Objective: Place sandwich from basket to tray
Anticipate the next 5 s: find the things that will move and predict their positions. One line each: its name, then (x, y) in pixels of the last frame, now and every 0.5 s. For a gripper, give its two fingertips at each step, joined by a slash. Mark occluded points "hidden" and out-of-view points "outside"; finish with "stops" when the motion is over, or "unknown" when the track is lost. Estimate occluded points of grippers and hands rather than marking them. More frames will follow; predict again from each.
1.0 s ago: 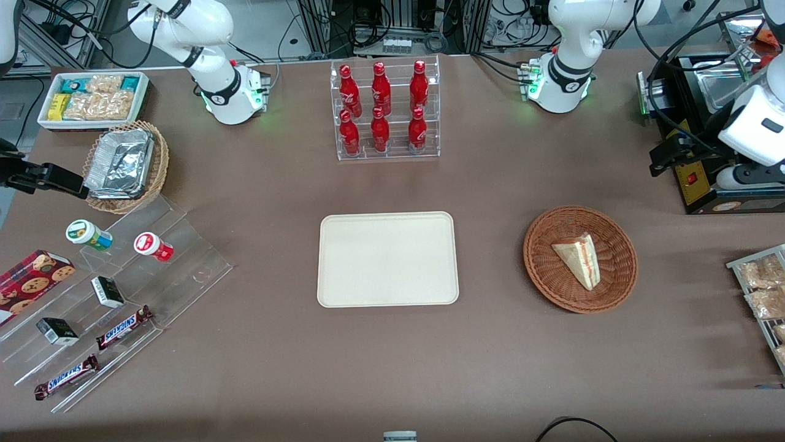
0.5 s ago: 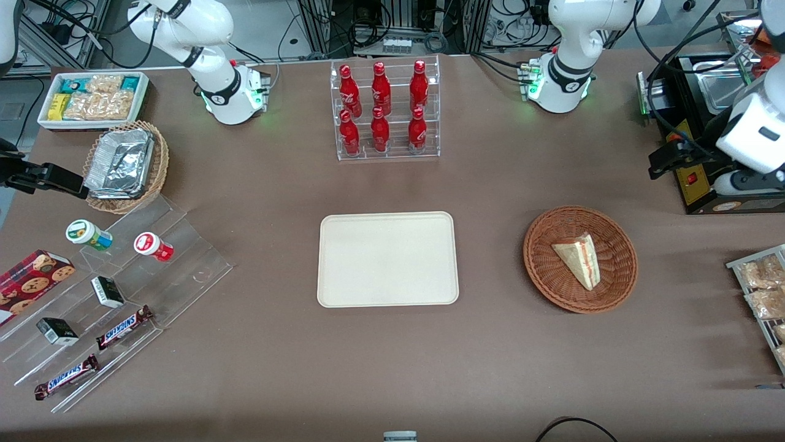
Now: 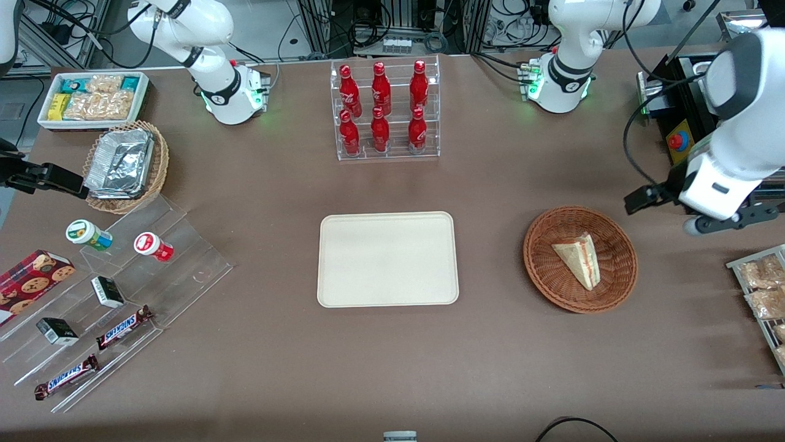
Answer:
wrapped triangular sandwich: (579, 259) (579, 259) (579, 259) (579, 259) (579, 259) (582, 254) (591, 243) (551, 239) (502, 242) (456, 251) (431, 260)
gripper: (630, 210)/(672, 201) (603, 233)/(638, 218) (589, 241)/(620, 227) (573, 255)/(602, 240) (571, 259)/(587, 250) (579, 249)/(586, 245) (592, 233)/(597, 230) (561, 220)/(568, 220) (499, 222)/(505, 223) (450, 233)/(456, 233) (431, 244)/(437, 244)

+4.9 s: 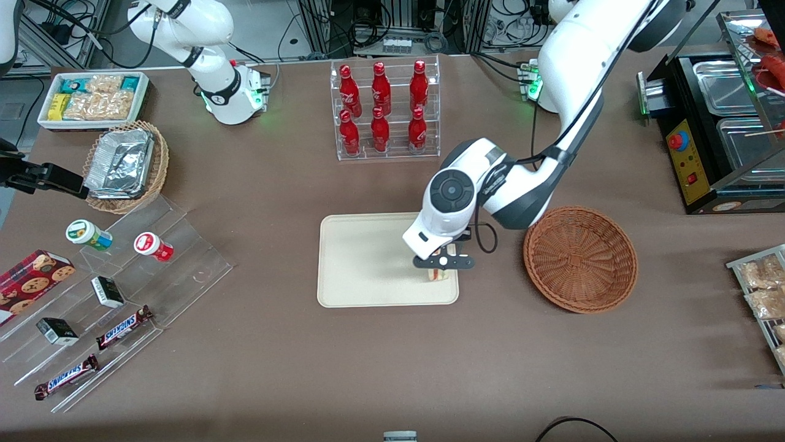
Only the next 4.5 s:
wrapped triangular sandwich: (437, 259) (419, 263) stops
gripper: (436, 242)/(442, 242) (419, 250)/(424, 251) (412, 252)/(417, 253) (410, 253)/(423, 254) (399, 253)/(432, 256) (415, 261)/(450, 261) (475, 276)/(513, 273) (529, 269)/(569, 265) (566, 254)/(607, 249) (597, 213)/(641, 205)

